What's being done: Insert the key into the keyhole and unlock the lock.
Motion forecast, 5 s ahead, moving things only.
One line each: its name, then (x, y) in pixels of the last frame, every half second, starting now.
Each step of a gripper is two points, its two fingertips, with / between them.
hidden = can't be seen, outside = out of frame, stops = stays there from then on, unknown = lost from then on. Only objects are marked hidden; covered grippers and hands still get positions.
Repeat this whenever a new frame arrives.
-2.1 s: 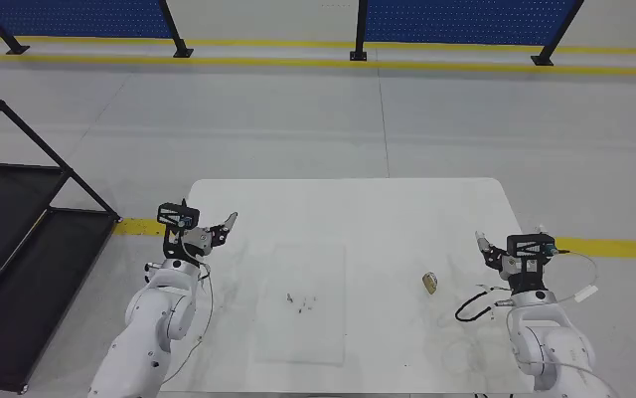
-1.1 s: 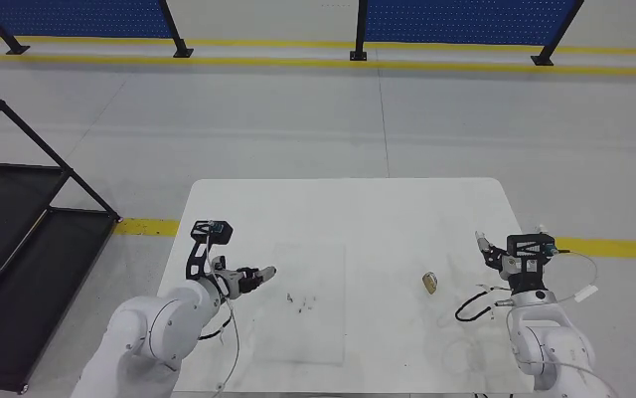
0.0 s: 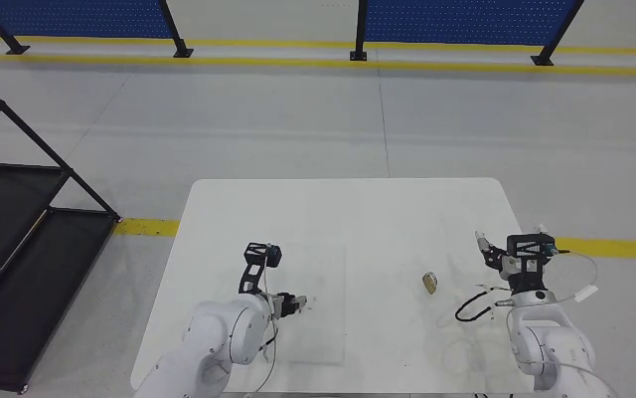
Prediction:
small silver key: hidden hidden hidden hidden hidden hidden hidden (286, 274) (267, 268) (251, 264) (251, 264)
white foam sheet: (301, 302) (301, 302) (301, 302) (301, 302) (301, 302) (295, 302) (287, 302) stops
robot's left gripper: (253, 292)/(310, 302) (258, 292)/(312, 301) (273, 291)/(303, 296) (280, 294)/(302, 298) (288, 297)/(294, 298) (287, 293)/(287, 293) (277, 292)/(277, 292) (289, 271)/(289, 271) (257, 274)/(257, 274) (250, 262)/(250, 262) (250, 262)/(250, 262)

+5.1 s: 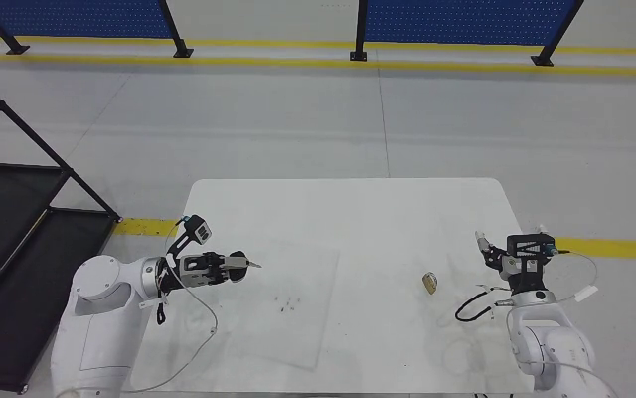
brass padlock: (429, 283) (429, 283) (429, 283) hidden hidden (429, 283) (429, 283) (429, 283) (429, 283) (424, 281) (415, 276)
robot's right gripper: (472, 234)/(539, 229) (443, 224)/(514, 202) (419, 271)/(475, 235) (411, 281)/(464, 245) (406, 297)/(450, 260) (409, 301)/(453, 269) (409, 301)/(450, 267) (413, 298)/(445, 270) (418, 297)/(437, 280) (423, 291)/(428, 287) (422, 285)/(423, 285)

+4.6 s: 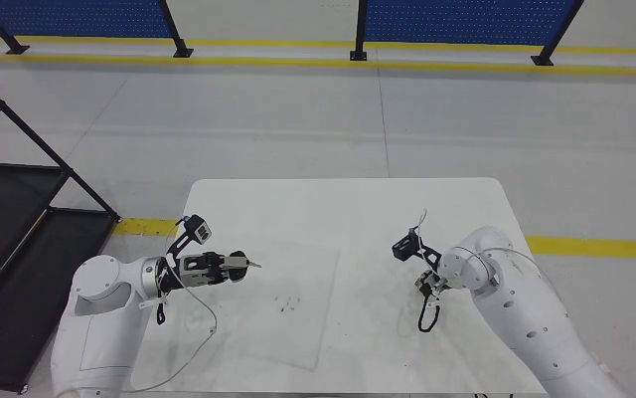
small silver key: (251, 264) (251, 264) (251, 264) (255, 264) (287, 277) (307, 282) (314, 277) (320, 270) (324, 267) stops
brass padlock: (423, 281) (413, 275) (390, 277) (381, 278) (373, 274) (358, 281) (354, 278) (354, 273) stops
robot's left gripper: (250, 262)/(250, 262) (250, 262)/(250, 262) (250, 262)/(250, 262) (250, 262)/(250, 262) (287, 279)/(287, 278) (308, 280)/(308, 280) (311, 280)/(311, 280) (317, 264)/(317, 264) (322, 264)/(322, 264) stops
robot's right gripper: (424, 290)/(425, 289) (418, 282)/(419, 281) (387, 277)/(387, 276) (381, 281)/(381, 281) (369, 274)/(369, 274) (350, 284)/(350, 284) (350, 275)/(350, 275) (350, 267)/(349, 267) (350, 268)/(350, 268) (348, 270)/(348, 270) (345, 272)/(345, 272)

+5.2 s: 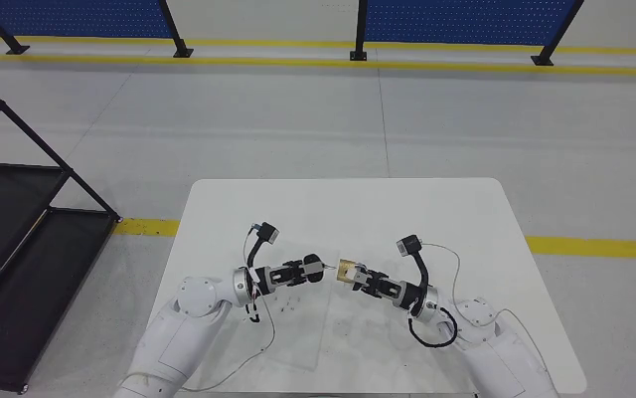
small silver key: (327, 267) (324, 263) (321, 260) (316, 259) (312, 257) (319, 257) (309, 248) (305, 251) (304, 258) (309, 263) (311, 259)
robot's left gripper: (325, 265)/(325, 265) (327, 266)/(327, 266) (323, 263)/(323, 263) (315, 261)/(315, 261) (306, 255)/(306, 255) (318, 256)/(318, 256) (308, 247)/(308, 248) (305, 251)/(305, 251) (303, 259)/(303, 259) (307, 266)/(307, 266) (309, 262)/(309, 262)

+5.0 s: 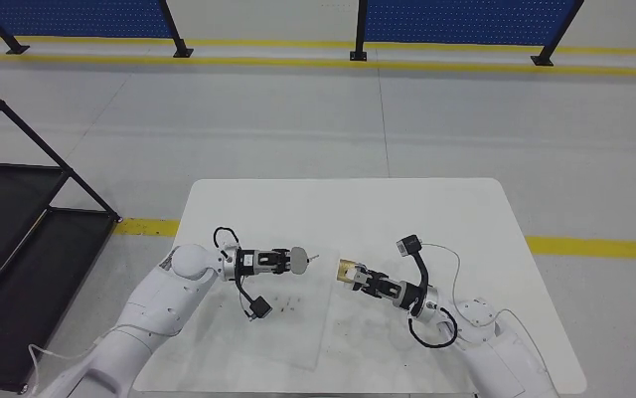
small silver key: (311, 259) (313, 263) (318, 266) (323, 262) (327, 263) (328, 271) (328, 276) stops
robot's left gripper: (309, 262)/(309, 262) (311, 265)/(311, 265) (316, 268)/(316, 268) (320, 264)/(320, 264) (324, 265)/(324, 265) (324, 274)/(324, 274) (324, 279)/(324, 279) stops

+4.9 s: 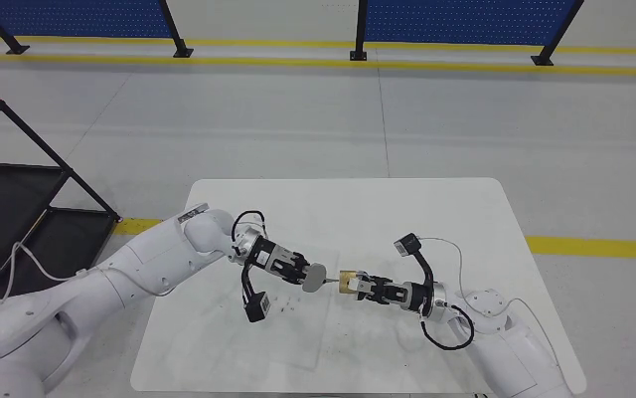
small silver key: (330, 281) (331, 279) (332, 278) (332, 281) (330, 286) (328, 291) (327, 298) (327, 299) (327, 301) (330, 304) (331, 305)
brass padlock: (352, 283) (352, 282) (352, 282) (353, 284) (355, 288) (357, 292) (355, 298) (354, 298) (355, 299) (353, 303) (352, 305)
robot's left gripper: (325, 283)/(325, 283) (326, 283)/(326, 282) (328, 282)/(328, 282) (330, 282)/(330, 282) (326, 283)/(326, 283) (324, 295)/(324, 295) (323, 303)/(323, 302) (322, 304)/(322, 304) (323, 306)/(323, 306) stops
robot's right gripper: (347, 283)/(347, 283) (347, 283)/(347, 283) (347, 283)/(347, 283) (347, 283)/(347, 283) (351, 285)/(351, 284) (352, 296)/(352, 295) (352, 304)/(352, 304) (350, 303)/(350, 303) (352, 305)/(352, 305) (350, 309)/(350, 309) (349, 311)/(349, 310)

